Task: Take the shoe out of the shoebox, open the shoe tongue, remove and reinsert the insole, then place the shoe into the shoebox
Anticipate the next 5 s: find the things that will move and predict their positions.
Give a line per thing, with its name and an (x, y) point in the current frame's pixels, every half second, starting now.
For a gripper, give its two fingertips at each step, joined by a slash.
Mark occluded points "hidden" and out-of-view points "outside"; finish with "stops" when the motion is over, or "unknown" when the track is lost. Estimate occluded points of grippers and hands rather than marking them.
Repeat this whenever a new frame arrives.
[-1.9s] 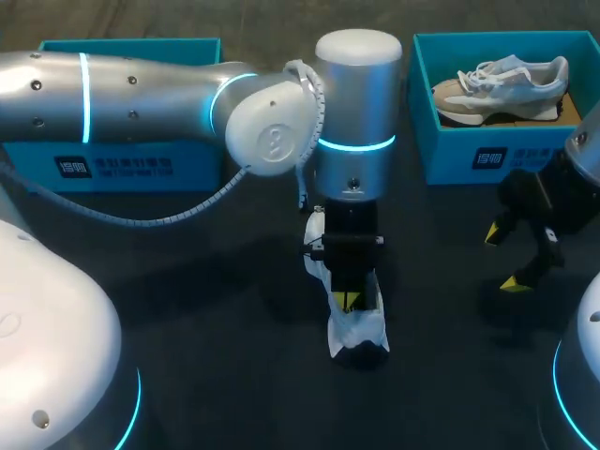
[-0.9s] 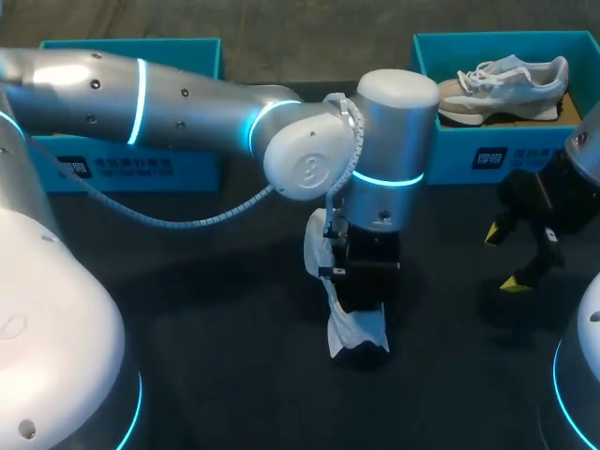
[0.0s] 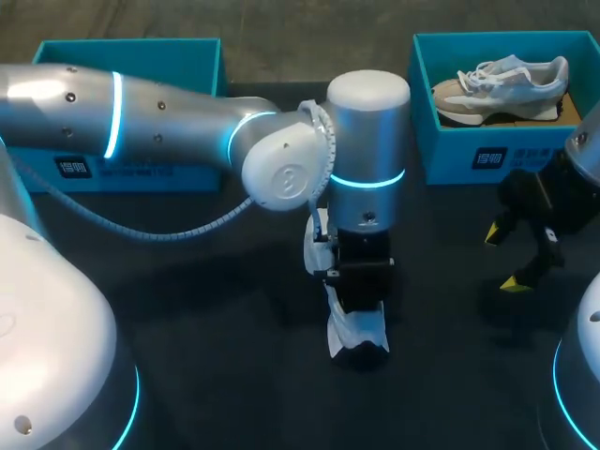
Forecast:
robot's left gripper: (359, 322)/(358, 322) (352, 297)/(351, 297) (352, 283)/(351, 283) (359, 286)/(349, 287) (368, 278)/(321, 283) (369, 266)/(318, 274) (363, 248)/(313, 257) (354, 207)/(305, 222) (341, 185)/(309, 196) (340, 203)/(319, 209) (348, 233)/(332, 237)

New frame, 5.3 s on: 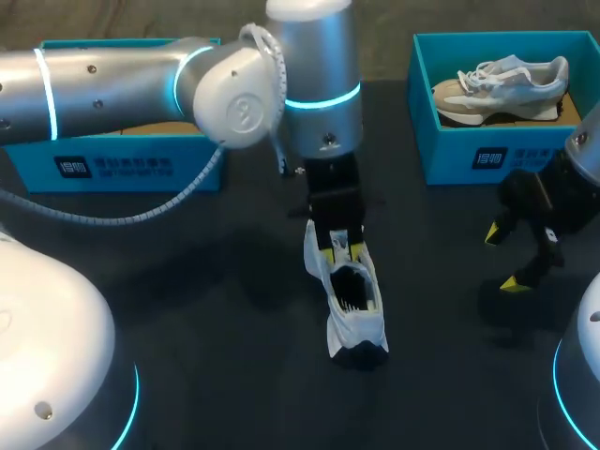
white sneaker with black logo: (347, 287) (347, 287) (347, 287) (347, 287) (347, 287) (347, 287) (347, 287) (347, 287) (347, 287) (346, 279) (344, 272)
robot's left gripper: (350, 258)/(334, 261) (354, 255)/(338, 258) (361, 245)/(341, 250) (356, 232)/(308, 252) (359, 242)/(316, 272) (348, 244)/(328, 285) (360, 276)/(364, 316) (360, 299)/(364, 341) (368, 315)/(373, 358) (366, 334)/(370, 361) (364, 345)/(365, 353)

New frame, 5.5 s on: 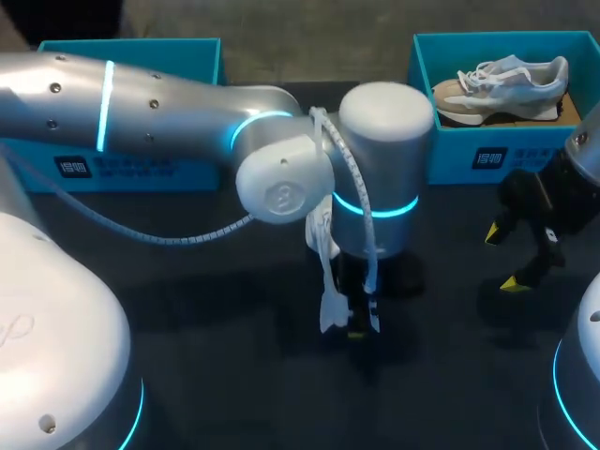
white sneaker with black logo: (343, 264) (318, 211) (285, 159) (280, 132) (222, 87) (136, 44) (93, 29) (73, 23) (70, 22) (77, 23) (81, 28)
robot's left gripper: (354, 327)/(355, 334) (325, 267)/(325, 274) (279, 209)/(279, 216) (277, 205)/(276, 211) (209, 124)/(208, 130) (121, 82)/(119, 87) (81, 67)/(80, 72) (64, 61)/(62, 66) (46, 47)/(43, 51) (24, 48)/(17, 52) (17, 52)/(10, 55)

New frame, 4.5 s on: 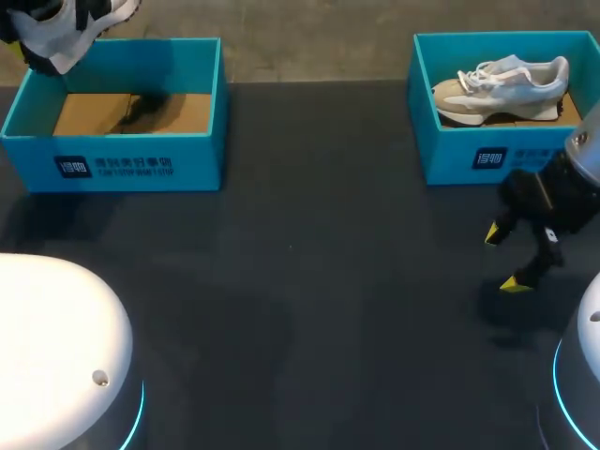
white sneaker with black logo: (77, 23) (81, 28) (87, 42) (96, 57) (105, 74) (111, 93) (113, 102) (115, 109) (119, 118) (123, 126) (128, 130)
robot's left gripper: (24, 48)/(17, 52) (17, 52)/(10, 55) (8, 61)/(0, 62) (17, 60)/(9, 60) (34, 77)/(27, 76) (34, 93)/(27, 92) (36, 101)/(29, 100) (39, 112)/(32, 111) (41, 125)/(33, 124) (49, 136)/(42, 136) (57, 142)/(50, 141)

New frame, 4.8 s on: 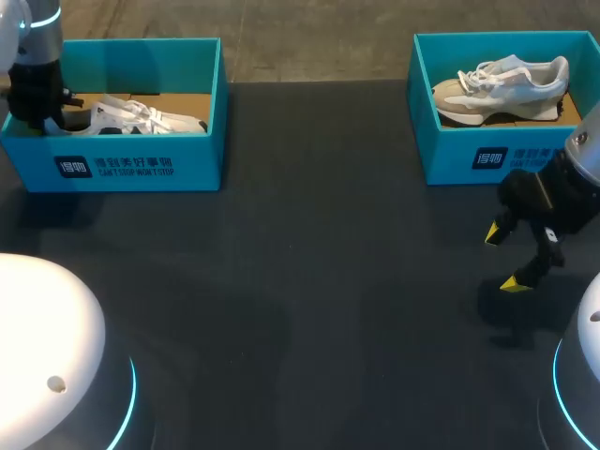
robot's left gripper: (53, 138)/(46, 138) (59, 144)/(52, 143) (70, 142)/(47, 140) (74, 114)/(31, 115) (60, 89)/(14, 90) (41, 84)/outside stops
robot's right gripper: (506, 289)/(492, 246) (506, 289)/(492, 246) (506, 289)/(492, 246) (506, 289)/(492, 246) (506, 289)/(492, 246) (505, 289)/(492, 246) (506, 289)/(492, 246) (512, 251)/(511, 215) (525, 166)/(547, 141) (523, 155)/(557, 130) (551, 97)/(598, 83)

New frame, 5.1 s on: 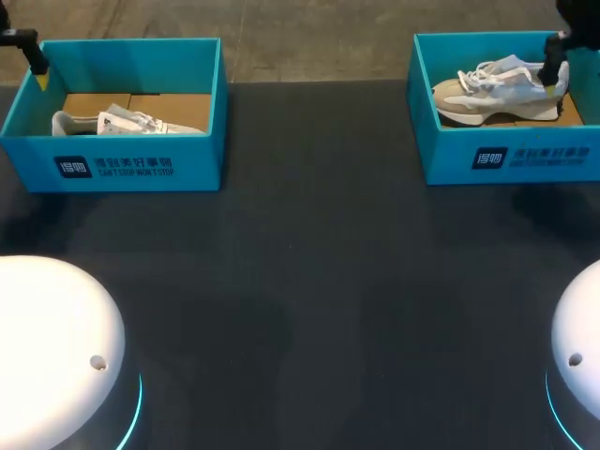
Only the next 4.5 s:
robot's right gripper: (550, 93)/(598, 80) (542, 83)/(592, 71) (550, 63)/(598, 50) (550, 64)/(597, 51) (537, 63)/(581, 48) (540, 61)/(577, 47) (540, 67)/(579, 53) (543, 73)/(578, 61) (547, 77)/(579, 67) (546, 84)/(579, 74)

